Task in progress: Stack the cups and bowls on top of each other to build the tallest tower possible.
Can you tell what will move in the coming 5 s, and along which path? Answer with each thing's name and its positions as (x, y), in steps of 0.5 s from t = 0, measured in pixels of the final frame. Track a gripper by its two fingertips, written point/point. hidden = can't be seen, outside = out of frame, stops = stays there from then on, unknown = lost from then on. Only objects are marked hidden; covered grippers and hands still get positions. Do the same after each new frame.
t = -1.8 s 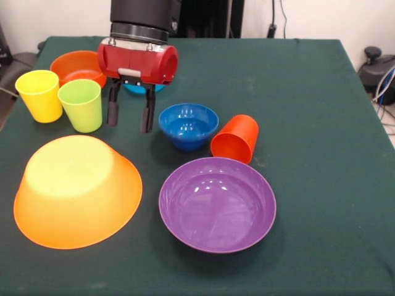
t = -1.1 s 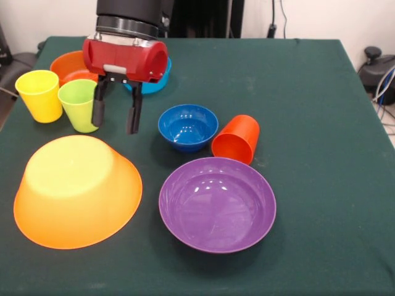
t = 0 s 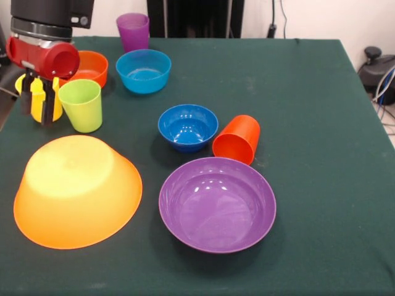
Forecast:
large orange bowl: (77, 192) (77, 192) (77, 196) (78, 198) (81, 201) (92, 207) (113, 214) (129, 216) stops
wide purple bowl: (217, 205) (217, 205) (217, 205) (217, 205) (217, 205) (217, 205) (225, 207) (239, 211) stops
gripper: (44, 122)/(29, 114) (61, 133)/(46, 125) (79, 146)/(65, 139) (79, 149)/(65, 142) (83, 151)/(68, 144) (99, 154)/(83, 148) (134, 159)/(116, 153) (184, 162)/(164, 156) (207, 160)/(186, 154) (198, 153)/(175, 146) (194, 163)/(171, 155)

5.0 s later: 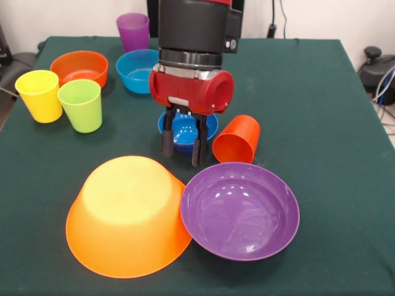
wide purple bowl: (240, 212) (240, 212) (240, 212) (240, 211) (239, 210) (236, 202) (237, 205) (222, 185) (182, 172) (152, 188) (157, 191)
gripper: (194, 163)/(171, 155) (198, 173)/(177, 165) (199, 184)/(180, 175) (198, 187)/(180, 178) (200, 186)/(183, 177) (195, 180)/(195, 180) (195, 178)/(195, 178) (177, 157)/(177, 157) (131, 143)/(131, 143) (106, 159)/(106, 159) (112, 165)/(112, 165)

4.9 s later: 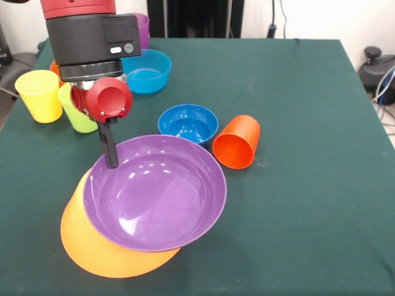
wide purple bowl: (155, 193) (165, 183) (164, 173) (142, 166) (135, 166) (135, 174) (138, 176) (141, 177) (138, 174) (117, 167) (113, 166)
gripper: (111, 165)/(111, 165) (120, 157)/(120, 157) (116, 151)/(116, 151) (97, 146)/(97, 146) (97, 148)/(97, 148) (102, 153)/(102, 153) (104, 156)/(104, 156) (103, 156)/(103, 156) (97, 154)/(97, 154) (74, 145)/(74, 145) (74, 145)/(74, 145)

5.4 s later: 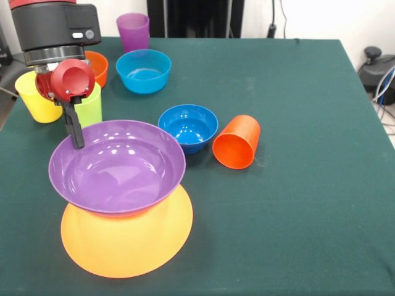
wide purple bowl: (117, 167) (120, 168) (121, 169) (123, 172) (127, 176) stops
gripper: (77, 146)/(77, 146) (79, 147)/(79, 147) (93, 151)/(84, 149) (103, 153)/(93, 151) (92, 145)/(81, 143) (87, 140)/(74, 138) (105, 143)/(90, 142) (120, 141)/(102, 141) (127, 151)/(110, 150) (120, 157)/(105, 154) (117, 157)/(102, 154)

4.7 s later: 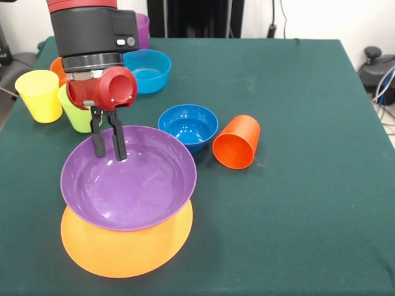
wide purple bowl: (128, 178) (126, 175) (124, 172) (121, 168) stops
gripper: (118, 158)/(104, 155) (118, 157)/(103, 154) (119, 157)/(104, 154) (115, 156)/(100, 152) (111, 154)/(96, 150) (80, 135)/(65, 133) (74, 110)/(57, 110) (140, 91)/(119, 90) (216, 88)/(191, 87) (247, 81)/(221, 80) (233, 59)/(208, 54)

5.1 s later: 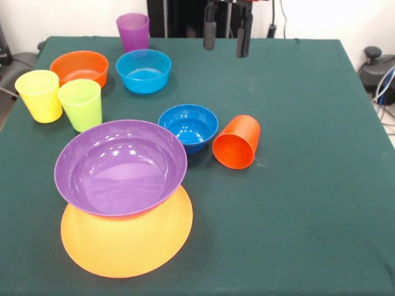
gripper: (241, 56)/(217, 49) (254, 80)/(235, 70) (229, 92)/(212, 81) (206, 98)/(192, 85) (218, 122)/(206, 108) (204, 156)/(197, 141) (209, 177)/(203, 161) (221, 177)/(215, 160) (224, 163)/(219, 146) (234, 166)/(231, 150) (241, 176)/(240, 158)

